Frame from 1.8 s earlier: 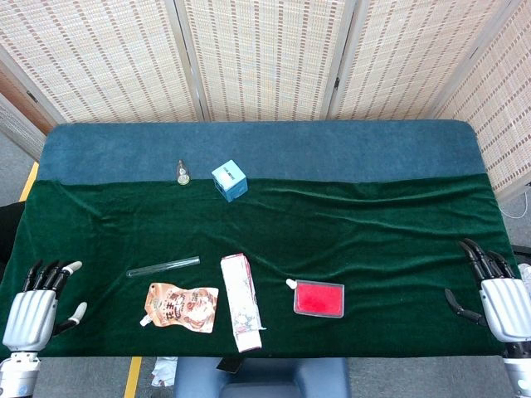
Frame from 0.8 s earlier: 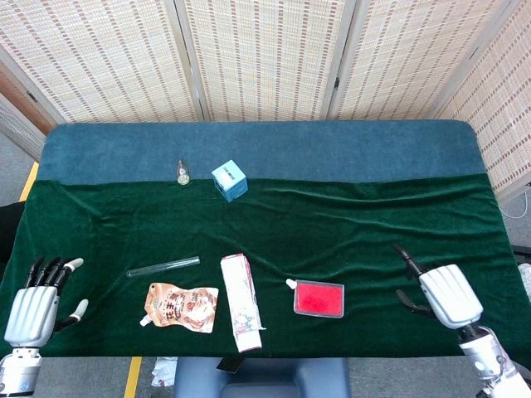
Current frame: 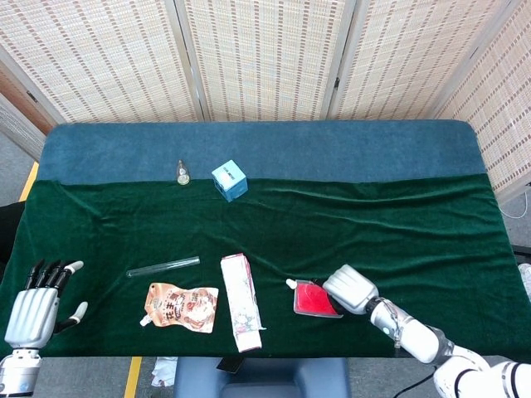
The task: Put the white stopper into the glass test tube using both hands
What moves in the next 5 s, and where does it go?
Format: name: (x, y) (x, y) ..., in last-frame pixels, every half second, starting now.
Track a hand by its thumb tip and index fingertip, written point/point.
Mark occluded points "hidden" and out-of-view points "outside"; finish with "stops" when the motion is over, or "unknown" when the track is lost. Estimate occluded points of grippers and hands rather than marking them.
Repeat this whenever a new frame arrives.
right robot hand: (325, 302)/(311, 281) (304, 302)/(288, 286) (304, 300)/(289, 284) (300, 293)/(287, 278) (297, 288)/(284, 273) (300, 297)/(290, 261) (296, 293)/(290, 261) (295, 285)/(288, 268) (293, 284)/(286, 274) stops

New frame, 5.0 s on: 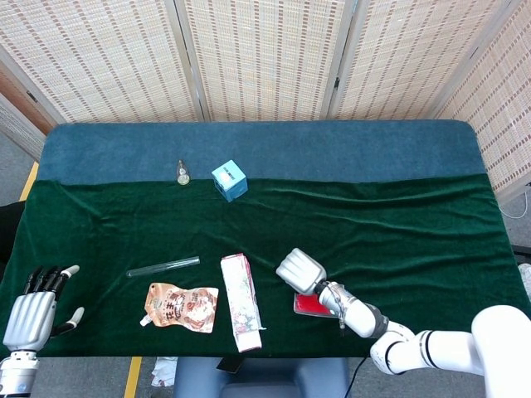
white stopper: hidden (309, 257) (338, 249) (360, 245) (362, 246) (362, 246) (363, 246) (358, 241) (323, 242) (292, 252) (280, 261)
glass test tube: (163, 266) (163, 266) (163, 266) (163, 266) (163, 266) (163, 266) (165, 263) (171, 250) (201, 252) (229, 264) (241, 269)
left robot hand: (82, 308)/(78, 268) (96, 288)/(96, 254) (129, 276)/(133, 248) (158, 275)/(163, 252) (160, 274)/(163, 256) (155, 272)/(157, 260) (156, 269)/(157, 258) (163, 256)/(162, 246) (194, 260)/(194, 248) (222, 270)/(222, 258) (232, 276)/(234, 264)
right robot hand: (292, 283)/(285, 276) (307, 269)/(297, 255) (343, 255)/(332, 240) (364, 251)/(356, 237) (365, 252)/(358, 238) (365, 252)/(359, 238) (366, 252)/(360, 237) (362, 247)/(357, 233) (328, 248)/(323, 234) (297, 258)/(289, 244) (284, 267)/(276, 253)

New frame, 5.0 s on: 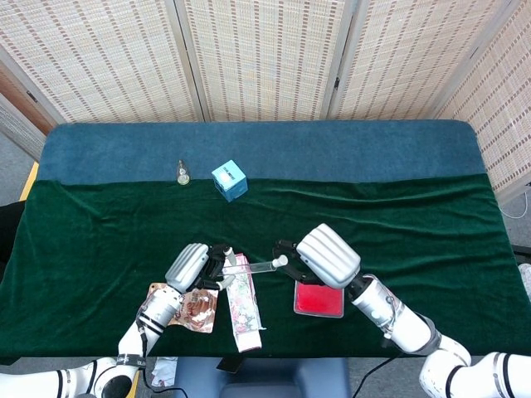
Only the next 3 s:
white stopper: (280, 261) (277, 264) (272, 263) (269, 262) (264, 259) (247, 253) (231, 243)
glass test tube: (241, 269) (241, 269) (238, 269) (235, 268) (229, 266) (212, 257) (196, 246)
left robot hand: (232, 276)/(234, 264) (235, 277)/(236, 265) (236, 277)/(237, 265) (235, 275)/(235, 263) (231, 272)/(231, 260) (212, 263)/(211, 252) (193, 251)/(193, 242)
right robot hand: (284, 267)/(276, 253) (282, 269)/(274, 255) (277, 269)/(268, 254) (274, 268)/(265, 253) (273, 271)/(253, 241) (302, 257)/(282, 219) (335, 249)/(320, 207)

